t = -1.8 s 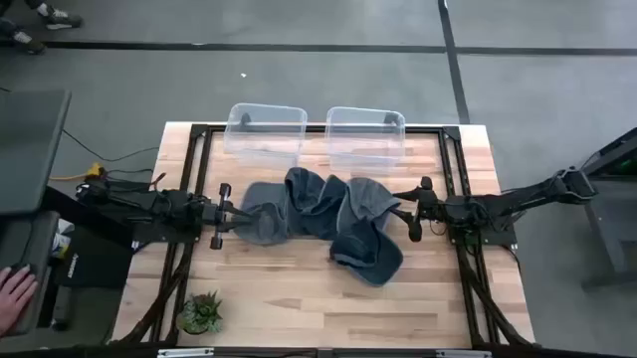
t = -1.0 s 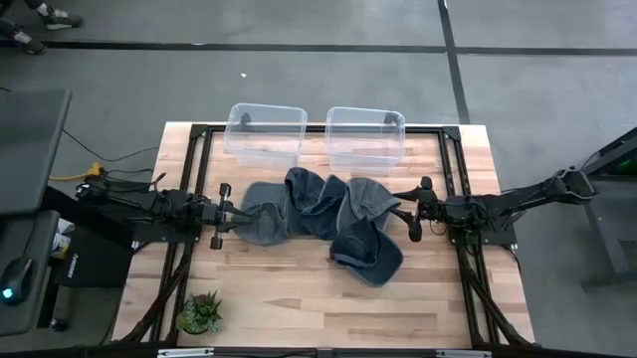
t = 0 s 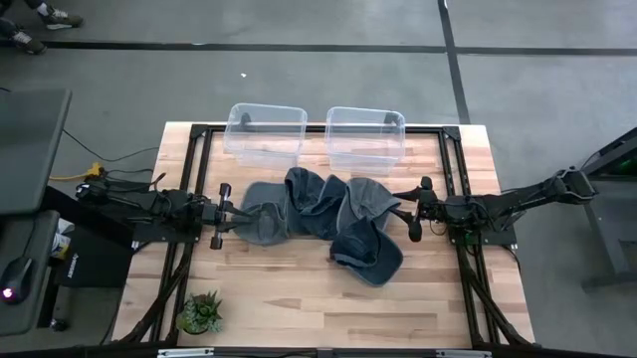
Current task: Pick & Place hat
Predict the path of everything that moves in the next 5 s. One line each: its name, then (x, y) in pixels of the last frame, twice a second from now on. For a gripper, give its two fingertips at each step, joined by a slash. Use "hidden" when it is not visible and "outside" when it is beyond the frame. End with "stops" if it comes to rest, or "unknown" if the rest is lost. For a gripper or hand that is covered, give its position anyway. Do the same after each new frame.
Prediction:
robot's right gripper: (388, 209)/(392, 196) (388, 209)/(392, 196) (388, 209)/(392, 196) (388, 209)/(392, 195) (388, 222)/(388, 210) (390, 231)/(388, 219) (392, 220)/(393, 209) (385, 231)/(390, 223) (371, 240)/(377, 230) (366, 242)/(373, 232) (369, 241)/(372, 237)

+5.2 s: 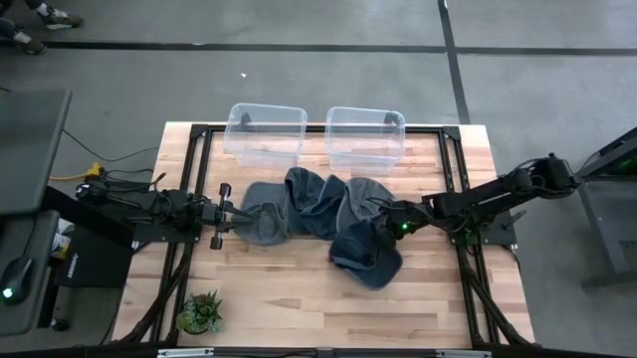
navy blue baseball cap: (365, 255) (366, 258) (359, 235) (357, 200) (361, 168) (361, 148) (360, 131) (359, 114) stops
robot's right gripper: (371, 240)/(372, 239) (372, 243)/(373, 243) (371, 219)/(371, 219) (374, 187)/(374, 187) (382, 162)/(382, 161) (395, 138)/(395, 138) (391, 120)/(392, 120) (375, 111)/(375, 111) (368, 116)/(368, 116) (369, 109)/(370, 109) (373, 112)/(374, 112)

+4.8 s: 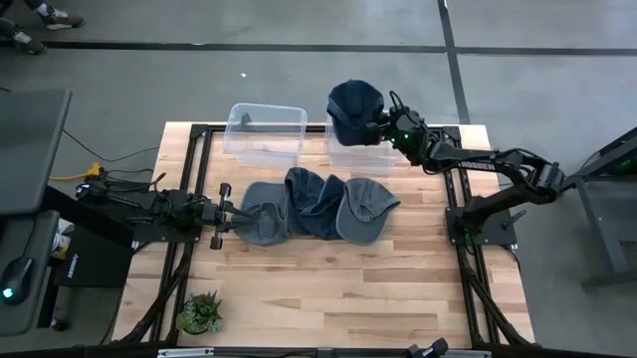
navy blue baseball cap: (355, 112) (358, 118) (360, 124) (361, 130) (362, 134) stops
robot's right gripper: (373, 111)/(373, 111) (376, 116)/(377, 116) (374, 123)/(377, 122) (371, 129)/(377, 127) (370, 131)/(379, 129) (373, 124)/(381, 121) (368, 136)/(373, 129) (373, 168)/(374, 157) (388, 198)/(387, 186) (399, 206)/(396, 195) (398, 210)/(395, 198)

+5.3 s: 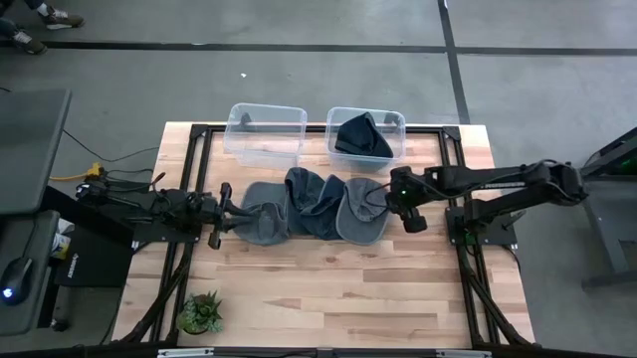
gray baseball cap: (365, 210) (365, 210) (364, 210) (364, 210) (362, 209) (360, 206) (357, 203) (356, 203) (352, 206) (349, 199) (345, 193)
robot's left gripper: (252, 217)/(251, 222) (253, 214)/(252, 219) (253, 208)/(253, 211) (253, 208)/(253, 211) (253, 208)/(253, 212) (253, 208)/(252, 212) (253, 208)/(252, 212) (253, 208)/(252, 212) (253, 208)/(252, 211) (252, 202)/(252, 203) (252, 198)/(251, 197)
robot's right gripper: (392, 213)/(388, 199) (393, 212)/(386, 200) (396, 212)/(390, 200) (391, 210)/(384, 198) (387, 210)/(381, 198) (383, 213)/(378, 203) (381, 209)/(381, 208) (380, 212)/(380, 212) (380, 212)/(379, 211) (377, 202)/(376, 201) (375, 186)/(375, 186)

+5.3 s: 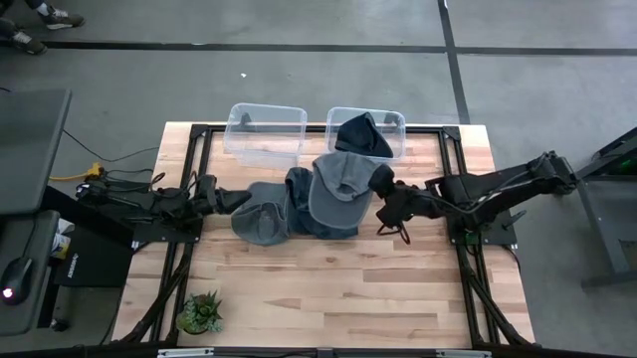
gray baseball cap: (343, 189) (331, 199) (318, 210) (313, 218) (313, 221) (315, 219) (316, 215) (316, 215) (316, 213) (318, 208) (322, 199)
robot's left gripper: (251, 195)/(249, 193) (254, 194)/(253, 189) (262, 197)/(263, 191) (275, 209)/(280, 203) (287, 215)/(294, 208) (294, 222)/(300, 217) (294, 219)/(296, 217) (294, 217)/(295, 217) (294, 217)/(295, 217) (298, 213)/(298, 213) (305, 205)/(305, 205)
robot's right gripper: (369, 186)/(369, 185) (354, 193)/(354, 193) (340, 203)/(339, 203) (335, 207)/(335, 207) (335, 211)/(335, 211) (337, 207)/(336, 207) (338, 207)/(337, 207) (338, 207)/(335, 206) (346, 206)/(340, 202) (367, 201)/(364, 193) (384, 203)/(385, 193)

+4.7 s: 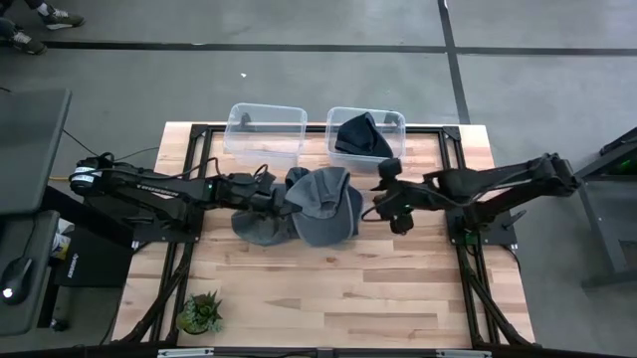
gray baseball cap: (320, 205) (322, 195) (317, 177) (313, 160) (304, 156) (275, 130) (268, 120) (268, 113) (266, 116) (267, 130) (267, 134)
robot's left gripper: (301, 210)/(302, 209) (305, 200)/(306, 200) (300, 186)/(300, 187) (288, 163)/(289, 164) (279, 162)/(280, 163) (251, 139)/(252, 140) (245, 118)/(245, 118) (249, 116)/(249, 117) (247, 120)/(248, 121) (249, 128)/(251, 129) (247, 126)/(253, 128)
robot's right gripper: (373, 200)/(372, 191) (388, 206)/(389, 196) (389, 202)/(392, 194) (389, 194)/(393, 187) (388, 190)/(392, 183) (378, 196)/(382, 189) (366, 200)/(370, 192) stops

